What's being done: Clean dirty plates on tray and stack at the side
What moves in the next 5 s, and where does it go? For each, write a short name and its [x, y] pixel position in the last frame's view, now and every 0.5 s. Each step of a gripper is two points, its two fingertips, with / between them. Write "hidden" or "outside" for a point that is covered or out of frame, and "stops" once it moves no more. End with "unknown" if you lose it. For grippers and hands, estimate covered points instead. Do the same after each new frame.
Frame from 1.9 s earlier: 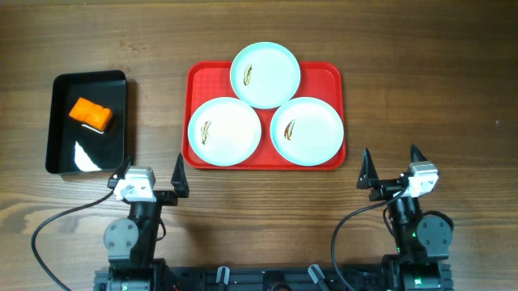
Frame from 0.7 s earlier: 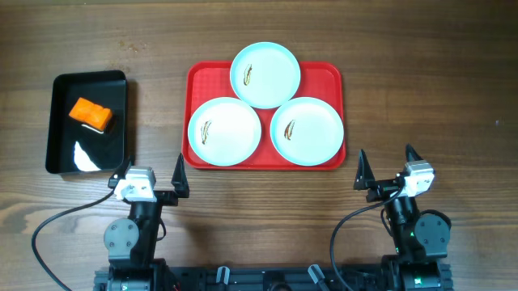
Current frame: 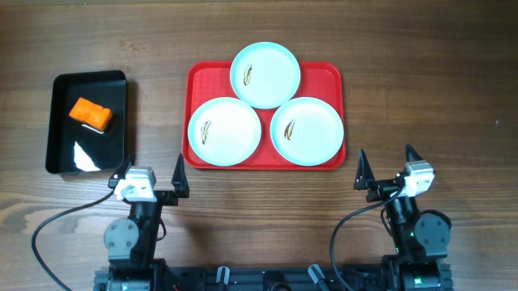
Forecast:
robot's left gripper: [136, 152]/[179, 155] [136, 152]/[179, 155] [136, 152]/[179, 155] [136, 152]/[179, 155] [150, 148]/[191, 157] [197, 160]/[226, 201] [162, 137]/[201, 152] [172, 105]/[206, 97] [103, 99]/[137, 68] [70, 97]/[96, 63] [81, 114]/[103, 87]

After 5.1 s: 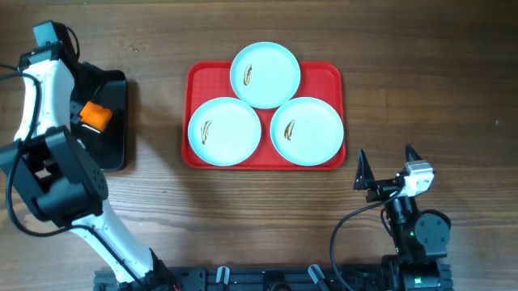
orange sponge: [91, 115] [91, 115] [91, 115] [91, 116] [94, 120] [94, 124] [92, 121] [85, 109] [90, 118] [101, 133] [75, 83]
robot's left gripper: [80, 115]/[101, 90] [84, 126]/[105, 102] [79, 130]/[98, 106] [88, 127]/[102, 110] [89, 130]/[103, 116] [90, 133]/[103, 120] [96, 127]/[96, 127] [87, 110]/[87, 110] [93, 118]/[93, 118] [102, 134]/[102, 134] [68, 66]/[68, 66]
robot's right gripper: [361, 151]/[404, 146] [361, 151]/[404, 146] [361, 151]/[404, 146] [361, 151]/[404, 146] [361, 151]/[404, 146] [361, 151]/[404, 146] [361, 151]/[404, 146] [359, 151]/[387, 140] [352, 159]/[377, 139] [330, 135]/[347, 130] [322, 107]/[327, 96]

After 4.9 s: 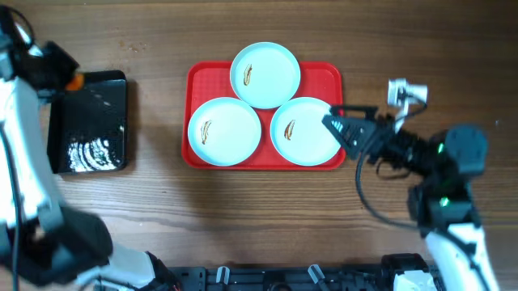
orange sponge: [70, 77] [96, 108] [113, 81] [142, 99] [169, 116] [179, 114] [189, 108] [217, 120] [214, 129] [215, 126] [221, 127]
robot's left gripper: [73, 71]/[73, 71] [100, 108]/[100, 107] [122, 86]/[122, 86] [149, 104]/[149, 104] [175, 123]/[175, 123] [184, 122]/[185, 122] [194, 114]/[194, 114] [220, 127]/[220, 127] [215, 132]/[215, 132] [216, 128]/[216, 128] [219, 132]/[225, 131]
robot's right gripper: [324, 116]/[330, 105] [317, 102]/[343, 106] [265, 97]/[302, 89] [255, 83]/[290, 82] [254, 103]/[271, 102] [243, 119]/[261, 115] [250, 115]/[262, 114] [252, 116]/[258, 116] [255, 122]/[260, 121] [255, 126]/[257, 126] [252, 128]/[253, 128]

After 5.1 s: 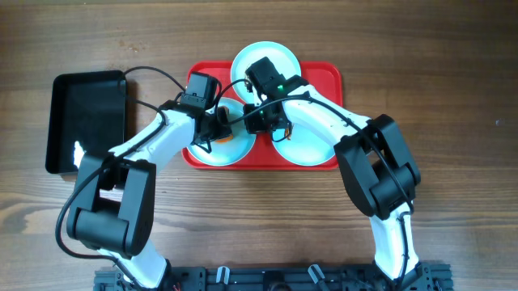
orange sponge: [223, 127] [215, 126] [214, 128] [214, 128] [215, 128] [224, 130] [216, 128] [208, 126] [207, 134] [220, 136] [206, 142]
robot's left gripper: [213, 133]/[224, 130] [205, 132]/[215, 130] [206, 126]/[220, 122] [208, 125]/[218, 123] [213, 128]/[213, 128] [226, 130]/[226, 130] [223, 129]/[223, 129] [202, 123]/[202, 123] [202, 127]/[202, 127] [223, 135]/[223, 135] [195, 142]/[195, 142]

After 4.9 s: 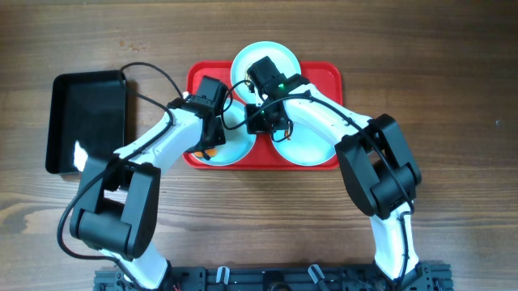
orange sponge: [206, 142] hidden hidden [208, 122] [209, 128] stops
light blue plate: [220, 132] [228, 131] [247, 116] [263, 101] hidden hidden [280, 105] [327, 103] [375, 101] [404, 100] [404, 100]
robot's left gripper: [202, 143]/[202, 143] [191, 130]/[191, 130] [194, 110]/[194, 110] [202, 121]/[202, 121] [202, 123]/[202, 123] stops
robot's right gripper: [254, 130]/[254, 130] [256, 130]/[256, 130] [279, 105]/[279, 105] [305, 86]/[306, 86] [283, 88]/[283, 88] [284, 87]/[285, 87] [337, 89]/[338, 89] [422, 115]/[423, 115] [403, 95]/[419, 119] [301, 55]/[336, 58] [293, 72]/[316, 72]

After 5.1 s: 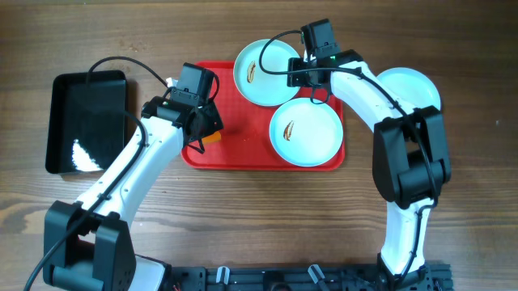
orange sponge: [210, 129] [210, 129] [210, 128] [212, 119] [215, 121] [223, 129] [227, 127] [224, 129] [207, 127] [214, 129] [227, 133]
pale mint plate: [269, 72] [269, 72] [252, 79] [237, 106] [226, 123] [228, 124] [229, 125] [228, 126] [226, 127] [227, 130] [228, 132]
robot's left gripper: [205, 124]/[205, 124] [205, 124]/[205, 124] [205, 124]/[205, 124] [208, 113]/[208, 113] [209, 120]/[209, 120] [222, 126]/[222, 126] [229, 124]/[229, 124] [220, 130]/[220, 130] [197, 127]/[197, 127] [218, 115]/[218, 115] [225, 135]/[225, 135]
robot's right gripper: [291, 74]/[314, 74] [293, 78]/[305, 79] [284, 79]/[285, 79] [268, 107]/[268, 107] [258, 119]/[258, 119] [260, 120]/[260, 120] [260, 120]/[260, 120] [261, 121]/[261, 121] stops

